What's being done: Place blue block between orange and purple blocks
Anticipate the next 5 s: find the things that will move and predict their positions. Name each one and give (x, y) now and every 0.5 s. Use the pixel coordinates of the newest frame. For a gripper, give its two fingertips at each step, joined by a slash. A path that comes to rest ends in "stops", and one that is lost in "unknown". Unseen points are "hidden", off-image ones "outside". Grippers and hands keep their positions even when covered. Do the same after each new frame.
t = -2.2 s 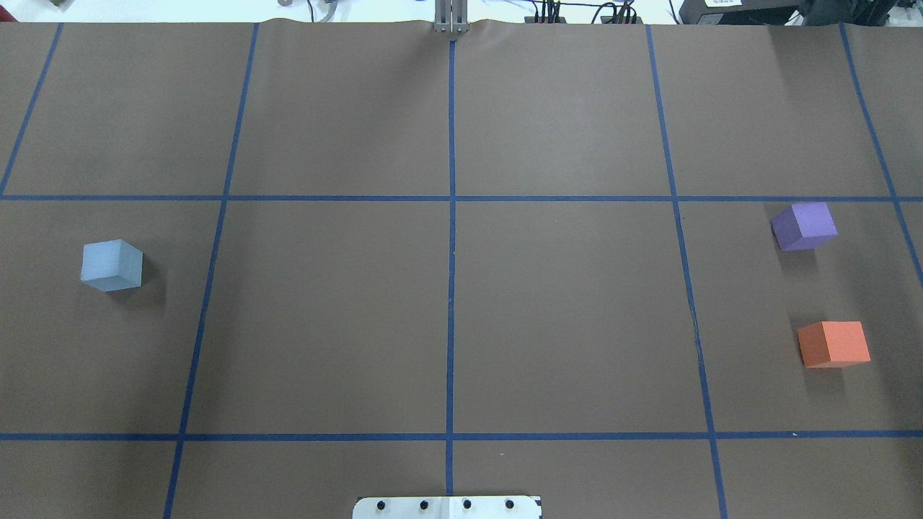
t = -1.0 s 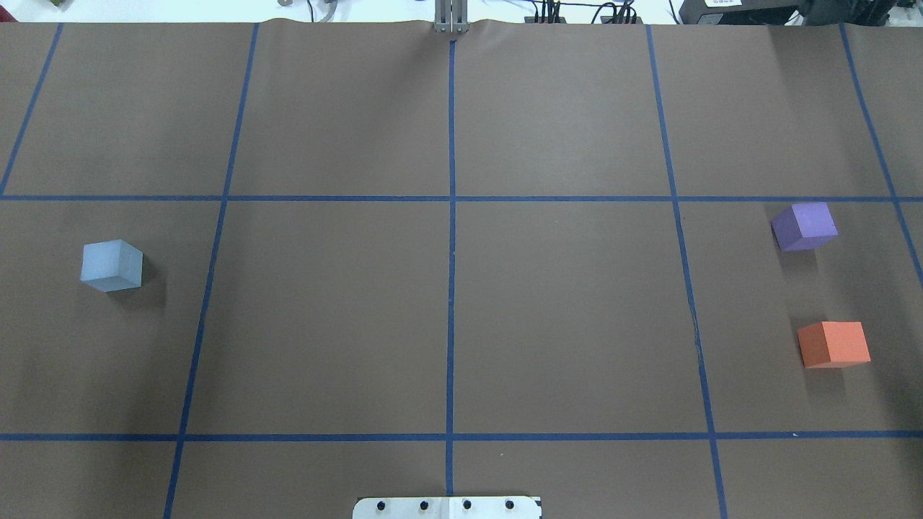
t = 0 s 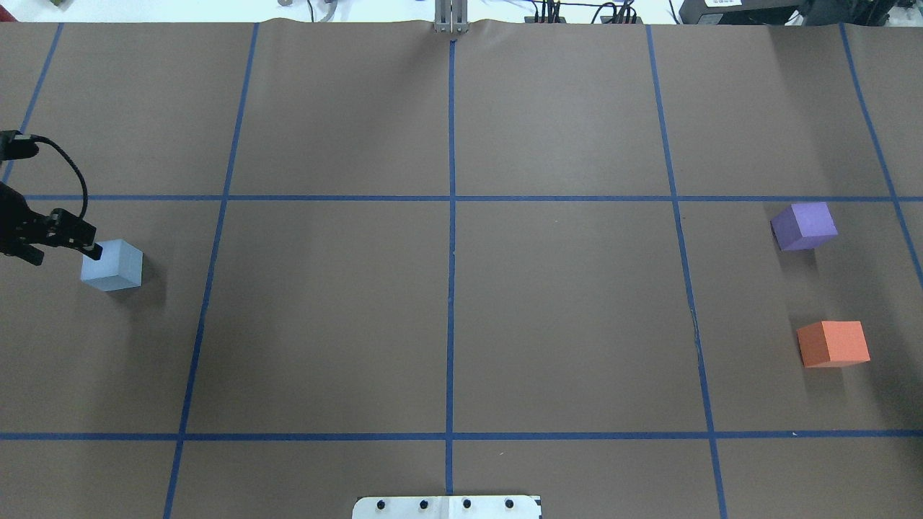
light blue block: (111, 265) (111, 265) (116, 264) (148, 240) (279, 230) (404, 245) (495, 267) (529, 276) stops
robot's left gripper: (64, 264)/(119, 259) (70, 267)/(125, 263) (81, 263)/(133, 259) (120, 243)/(150, 240) (254, 213)/(286, 206) (429, 239)/(458, 236) (513, 266)/(540, 265) (515, 274)/(543, 273) (496, 247)/(553, 244) (361, 217)/(422, 212) (245, 209)/(306, 210)
robot's right gripper: outside outside outside outside outside outside outside (908, 239)/outside (831, 198)/(875, 202) (691, 185)/(743, 189) (557, 229)/(612, 230)

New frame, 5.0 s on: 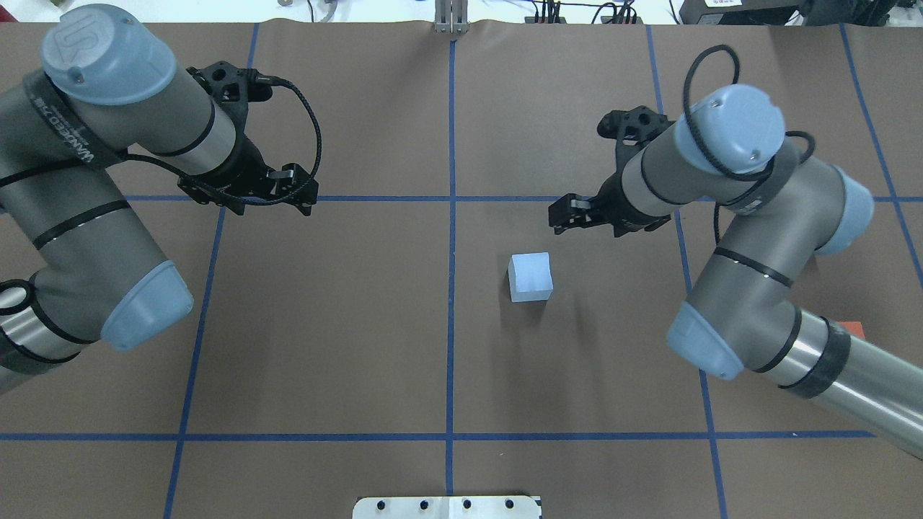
light blue block: (529, 277) (529, 277) (529, 277) (530, 275) (531, 273) (591, 253) (752, 228) (827, 248) (834, 267) (834, 277) (829, 278)
robot's right gripper: (561, 227)/(615, 229) (509, 251)/(562, 251) (504, 264)/(556, 262) (506, 268)/(558, 266) (516, 266)/(546, 265) (603, 215)/(630, 218) (769, 211)/(796, 212) (842, 244)/(870, 246) (836, 258)/(863, 259) (823, 263)/(850, 263) (818, 265)/(845, 265)

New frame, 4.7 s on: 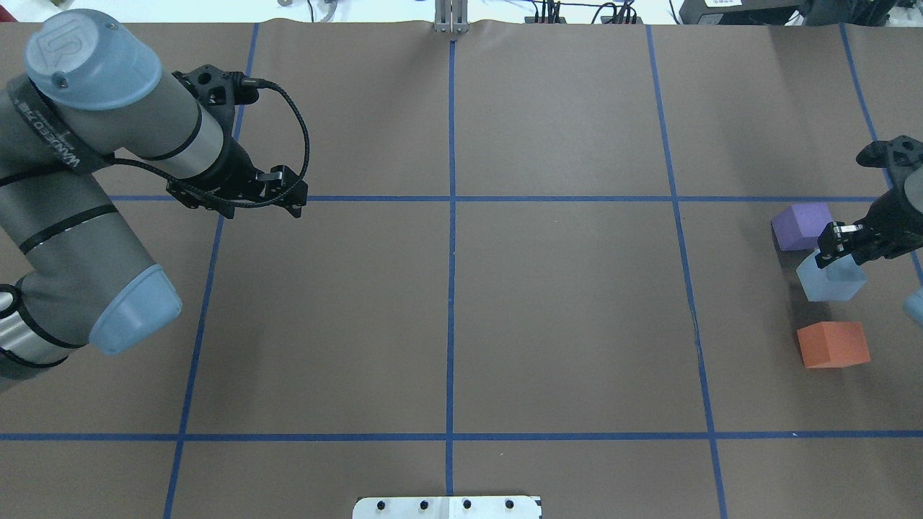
light blue block: (831, 275) (828, 279) (819, 274) (809, 267) stops
robot's left gripper: (235, 212)/(296, 212) (236, 211)/(297, 210) (235, 211)/(297, 210) (235, 211)/(297, 211) (235, 211)/(297, 210) (231, 208)/(293, 208) (165, 200)/(228, 204) outside/(59, 183) outside outside outside
robot's right gripper: (820, 262)/(847, 263) (815, 267)/(843, 268) (807, 267)/(844, 268) (806, 256)/(840, 256) (839, 229)/(896, 232) (901, 186)/outside outside outside outside outside outside

